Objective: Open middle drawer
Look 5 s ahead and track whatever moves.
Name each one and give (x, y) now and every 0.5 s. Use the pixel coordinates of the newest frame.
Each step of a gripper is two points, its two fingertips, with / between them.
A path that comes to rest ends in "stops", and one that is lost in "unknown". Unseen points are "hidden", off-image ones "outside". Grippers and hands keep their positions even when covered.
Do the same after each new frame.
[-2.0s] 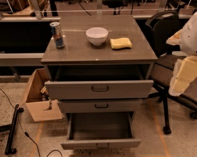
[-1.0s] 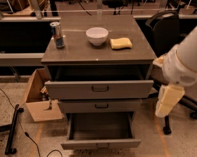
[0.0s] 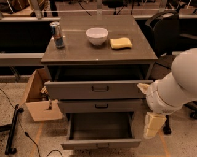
robot gripper: (138, 85)/(147, 137) (136, 93)/(141, 141) (134, 107)/(135, 150) (131, 105)/(131, 144) (130, 103)/(130, 141) (129, 101)/(129, 138) (129, 98)/(129, 133) (127, 101)/(129, 135) (125, 102)/(127, 134) (123, 101)/(126, 132) (121, 99)/(125, 127)

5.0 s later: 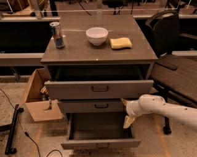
gray drawer with black handle: (100, 102) (100, 102) (100, 102) (100, 103) (100, 103) (100, 107) (100, 113) (101, 115) stops
robot gripper: (121, 99)/(125, 127) (121, 98)/(124, 124) (120, 98)/(122, 121) (118, 98)/(120, 118) (117, 98)/(118, 114) (118, 105)/(120, 115) (121, 116)/(123, 124) (124, 107)/(126, 126) (124, 109)/(126, 121) (123, 114)/(123, 115) (119, 114)/(120, 116)

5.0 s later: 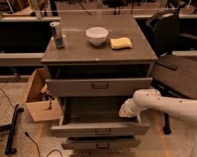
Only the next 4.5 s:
gray drawer with black handle: (101, 115) (101, 115) (101, 115) (101, 116) (101, 119) (101, 121) stops
robot gripper: (119, 114)/(120, 116) (118, 118)/(119, 120) (117, 120)/(118, 122) (116, 123)/(117, 125) (116, 128)/(117, 130) (115, 131)/(116, 134) (114, 134)/(115, 137) (114, 130)/(115, 132) (117, 120)/(118, 122) (129, 118)/(130, 120)

